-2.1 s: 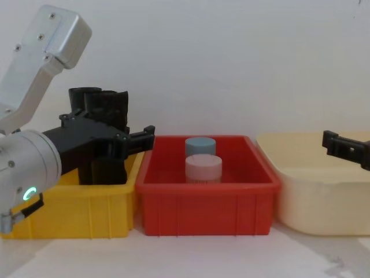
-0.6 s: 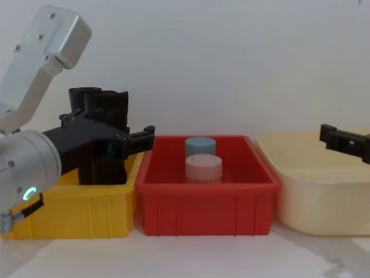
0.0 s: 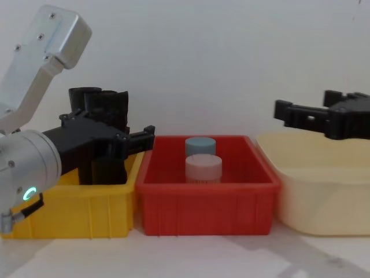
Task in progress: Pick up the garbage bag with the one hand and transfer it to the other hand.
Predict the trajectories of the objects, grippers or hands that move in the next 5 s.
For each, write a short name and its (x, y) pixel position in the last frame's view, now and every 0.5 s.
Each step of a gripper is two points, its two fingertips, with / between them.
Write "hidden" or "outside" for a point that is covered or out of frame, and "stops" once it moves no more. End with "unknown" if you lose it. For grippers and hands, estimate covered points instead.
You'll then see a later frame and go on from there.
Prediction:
toothpick jar with pink lid: (203, 182) (203, 182) (203, 182) (203, 182) (203, 182) (203, 182) (205, 177) (215, 153) (225, 129) (264, 93) (308, 96)
right gripper: (280, 111)/(330, 99) (238, 123)/(284, 106) (206, 138)/(249, 116) (190, 153)/(231, 128) (178, 165)/(216, 139) (179, 166)/(215, 143) (181, 162)/(212, 143) (193, 133)/(222, 118) (204, 104)/(232, 93) (245, 67)/(274, 57) (289, 73)/(318, 63)

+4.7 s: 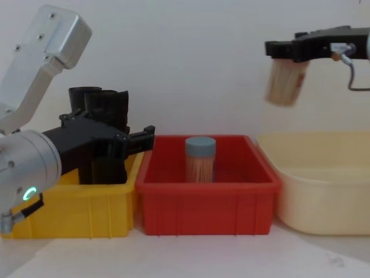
toothpick jar with pink lid: (287, 76) (321, 110) (334, 165) (329, 167) (324, 169) (319, 170) stops
black garbage bag roll: (108, 145) (108, 145) (108, 145) (108, 145) (108, 145) (108, 145) (108, 145) (108, 145) (113, 135) (130, 93) (152, 61)
left gripper: (150, 137)/(99, 117) (150, 137)/(99, 117) (150, 137)/(99, 117) (142, 136)/(91, 117) (133, 134)/(82, 117) (124, 133)/(73, 118) (124, 131)/(86, 120) (125, 130)/(98, 121) (129, 121)/(104, 113) (147, 80)/(123, 74) (169, 49)/(146, 44)
right gripper: (270, 49)/(299, 41) (301, 89)/(330, 78) (304, 114)/(344, 93) (306, 116)/(345, 96) (307, 119)/(347, 98) (309, 122)/(348, 101) stops

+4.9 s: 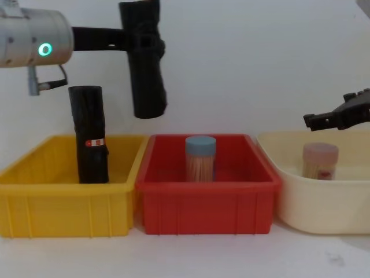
black garbage bag roll: (145, 59) (184, 67) (211, 70) (218, 67) (220, 66) (220, 66) (221, 65) (222, 63) (224, 62) (237, 65) (273, 59)
left gripper: (161, 47)/(138, 42) (200, 56)/(179, 50) (227, 59)/(208, 54) (234, 57)/(215, 52) (236, 56)/(217, 51) (237, 55)/(218, 50) (238, 54)/(218, 50) (239, 52)/(219, 49) (241, 51)/(215, 47) stops
right gripper: (309, 122)/(348, 101) (309, 122)/(348, 101) (305, 119)/(345, 99) (276, 103)/(315, 85) (240, 95)/(278, 79) (208, 97)/(244, 81) (206, 95)/(241, 82) (206, 93)/(234, 83) (209, 92)/(235, 84) (223, 95)/(248, 87) (260, 88)/(285, 80)

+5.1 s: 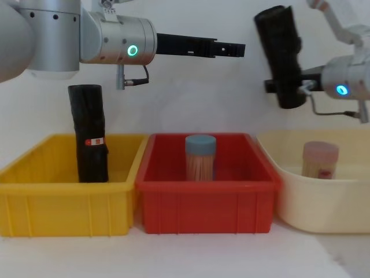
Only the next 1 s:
black garbage bag roll: (282, 57) (333, 63) (353, 83)
right gripper: (268, 86)/(294, 78) (319, 93)/(345, 84) (340, 107)/(365, 96)

